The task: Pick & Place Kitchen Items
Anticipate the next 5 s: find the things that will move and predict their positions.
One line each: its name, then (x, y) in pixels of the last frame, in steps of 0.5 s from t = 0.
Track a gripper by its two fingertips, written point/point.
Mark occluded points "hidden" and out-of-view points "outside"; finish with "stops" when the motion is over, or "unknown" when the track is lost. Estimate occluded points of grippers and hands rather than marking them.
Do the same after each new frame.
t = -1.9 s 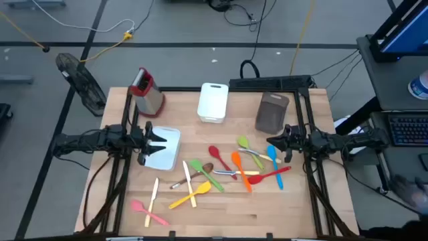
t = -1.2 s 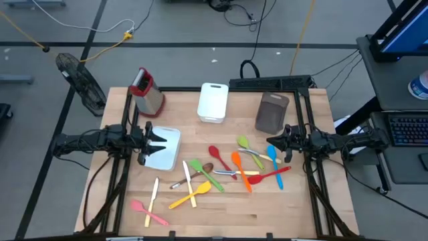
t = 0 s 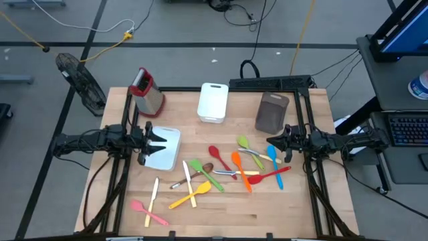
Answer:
robot's left gripper: (167, 142)/(166, 148) (167, 142)/(166, 148) (167, 142)/(166, 148) (167, 137)/(166, 143) (159, 119)/(159, 124) (161, 122)/(159, 127) (177, 142)/(177, 147) (187, 160)/(186, 164) (179, 174)/(182, 175) (152, 200)/(158, 200) (153, 210)/(159, 209)

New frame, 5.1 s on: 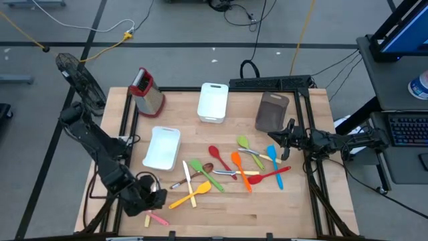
robot's left gripper: (156, 210)/(162, 209) (158, 209)/(164, 207) (161, 209)/(168, 207) (158, 218)/(165, 215) (154, 227)/(161, 225) (148, 229)/(155, 227) (148, 220)/(154, 222) (148, 216)/(152, 221) (154, 216)/(153, 223) (154, 213)/(152, 221) (156, 218)/(154, 226)

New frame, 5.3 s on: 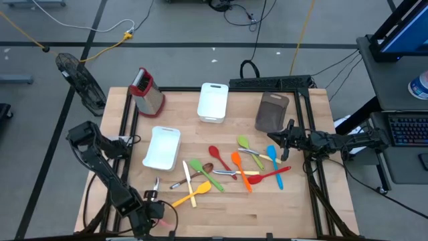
pink silicone spoon: (147, 212) (147, 212) (148, 212) (148, 212) (150, 207) (161, 202) (185, 197) (203, 179) (203, 179) (204, 177) (204, 175)
robot's left gripper: (156, 217)/(154, 224) (155, 217)/(153, 224) (157, 216)/(154, 223) (157, 217)/(156, 218) (158, 208)/(158, 209) (175, 202)/(175, 203) (199, 191)/(199, 191) (211, 174)/(212, 174) (212, 172)/(213, 172) stops
robot's right gripper: (267, 135)/(268, 135) (267, 135)/(268, 135) (267, 135)/(268, 135) (268, 135)/(268, 135) (268, 134)/(268, 134) (271, 131)/(271, 131) (265, 146)/(265, 145) (245, 154)/(244, 150) (229, 156)/(227, 148) (218, 159)/(217, 150) (214, 160)/(212, 151)

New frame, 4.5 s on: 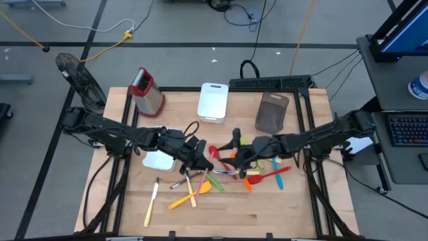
pink silicone spoon: (204, 177) (204, 175) (206, 175) (208, 174) (210, 173) (212, 173) (212, 175) (212, 175) (212, 177) (211, 177) (210, 168)
robot's left gripper: (212, 169)/(213, 168) (210, 170)/(211, 169) (213, 170)/(214, 170) (214, 172)/(215, 171) (216, 169)/(217, 168) (221, 168)/(221, 168) (218, 173)/(219, 173) (219, 173)/(220, 172) (219, 174)/(220, 174) (219, 175)/(220, 174) (220, 173)/(222, 170)
robot's right gripper: (218, 159)/(217, 150) (214, 160)/(212, 151) (214, 161)/(212, 151) (216, 161)/(214, 152) (216, 161)/(214, 151) (216, 163)/(214, 154) (217, 163)/(214, 155) (217, 165)/(214, 158) (216, 164)/(215, 160) stops

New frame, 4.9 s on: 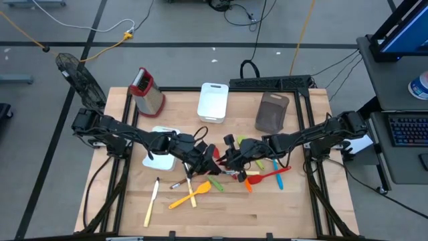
pink silicone spoon: (210, 169) (208, 165) (206, 162) (207, 165) (208, 162) (210, 155) (212, 155) (224, 133) (240, 119) (261, 114) (273, 112)
robot's left gripper: (219, 174)/(222, 171) (221, 165)/(225, 161) (220, 165)/(224, 162) (220, 164)/(223, 162) (216, 161)/(220, 159) (215, 151)/(219, 149) (214, 132)/(216, 130) (212, 120)/(214, 119) (217, 112)/(217, 113) (218, 111)/(217, 114) (221, 102)/(220, 108)
robot's right gripper: (217, 163)/(217, 162) (219, 163)/(218, 162) (219, 162)/(219, 161) (218, 159)/(218, 158) (219, 157)/(219, 156) (222, 156)/(221, 155) (228, 154)/(228, 153) (243, 142)/(244, 141) (258, 132)/(259, 132) (274, 136)/(274, 136) (273, 133)/(274, 133)

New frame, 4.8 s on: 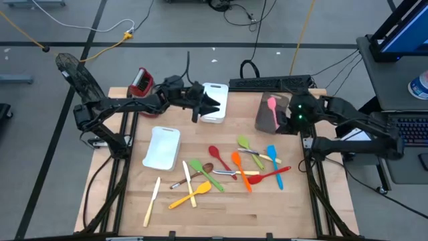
pink silicone spoon: (274, 111) (272, 112) (270, 113) (268, 115) (265, 117) stops
robot's right gripper: (277, 133)/(278, 133) (260, 132)/(261, 133) (262, 128)/(263, 129) (268, 130)/(268, 131) (261, 126)/(261, 128) (261, 122)/(261, 124) (261, 122)/(261, 124) (261, 122)/(261, 124) (261, 122)/(261, 124) (265, 123)/(265, 124) (265, 120)/(265, 122)

